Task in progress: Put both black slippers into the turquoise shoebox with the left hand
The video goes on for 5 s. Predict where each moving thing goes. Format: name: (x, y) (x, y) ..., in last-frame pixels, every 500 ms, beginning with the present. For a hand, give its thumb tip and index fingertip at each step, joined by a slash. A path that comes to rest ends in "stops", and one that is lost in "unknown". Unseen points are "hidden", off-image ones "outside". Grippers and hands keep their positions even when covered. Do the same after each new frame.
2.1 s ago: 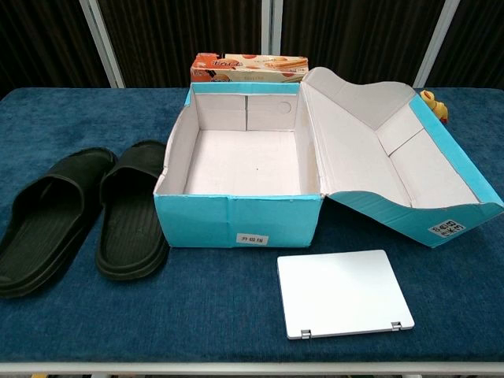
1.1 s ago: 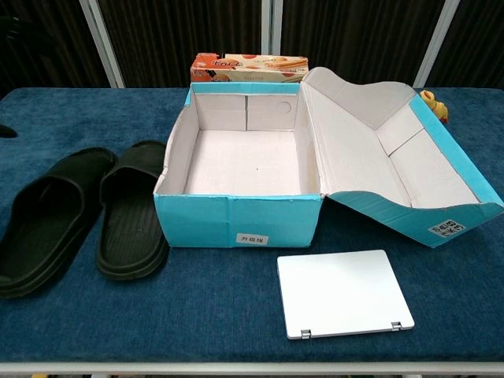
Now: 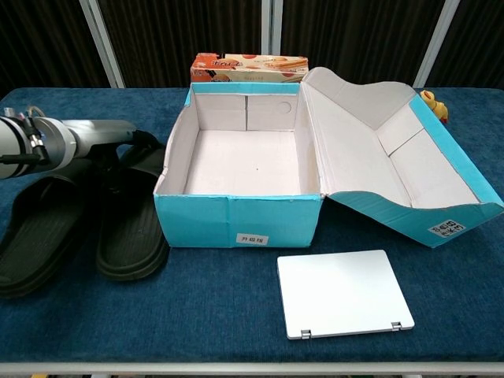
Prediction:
black slipper: (135, 211) (121, 212) (108, 152) (176, 92) (249, 101) (267, 127) (273, 144) (272, 152) stops
yellow rubber chicken toy: (432, 109) (432, 109) (432, 109) (432, 109) (432, 109) (433, 109) (434, 112) (432, 126) stops
left robot hand: (124, 191)/(160, 154) (118, 170)/(142, 145) (103, 112)/(124, 80) (166, 57)/(177, 28) (235, 72)/(243, 43) (251, 101)/(256, 69) (258, 127)/(261, 93) (254, 140)/(259, 103) (250, 142)/(257, 103) (251, 140)/(258, 90) (248, 130)/(257, 59)

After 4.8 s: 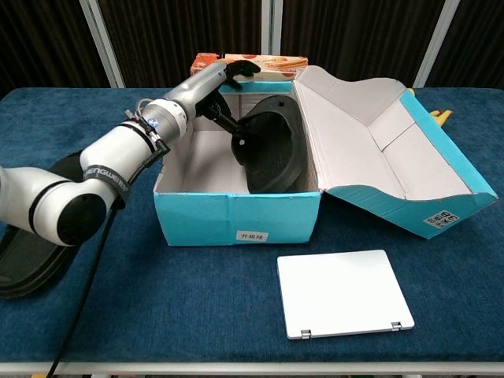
black slipper: (52, 222) (52, 222) (52, 222) (52, 222) (51, 220) (44, 196) (79, 117) (178, 85) (210, 100) (212, 120) (214, 133)
left robot hand: (251, 136)/(259, 70) (244, 121)/(255, 43) (133, 117)/(155, 41) (54, 167)/(87, 98) (38, 195)/(76, 149) (35, 162)/(62, 131) (56, 81)/(78, 51) (156, 56)/(168, 26) (191, 78)/(200, 40) (196, 102)/(206, 65) (199, 118)/(209, 81)

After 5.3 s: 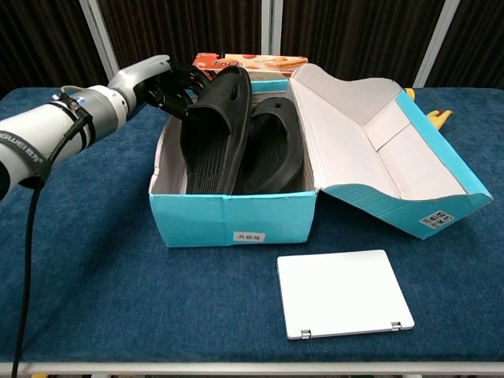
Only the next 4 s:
black slipper: (216, 137) (217, 142) (213, 139) (213, 139) (212, 141) (207, 147) (205, 152) stops
left robot hand: (201, 122)/(212, 85) (202, 131)/(215, 87) (194, 129)/(204, 64) (177, 116)/(210, 59) (199, 132)/(236, 83) (196, 143)/(225, 100) (178, 139)/(201, 93) (83, 73)/(102, 13) outside

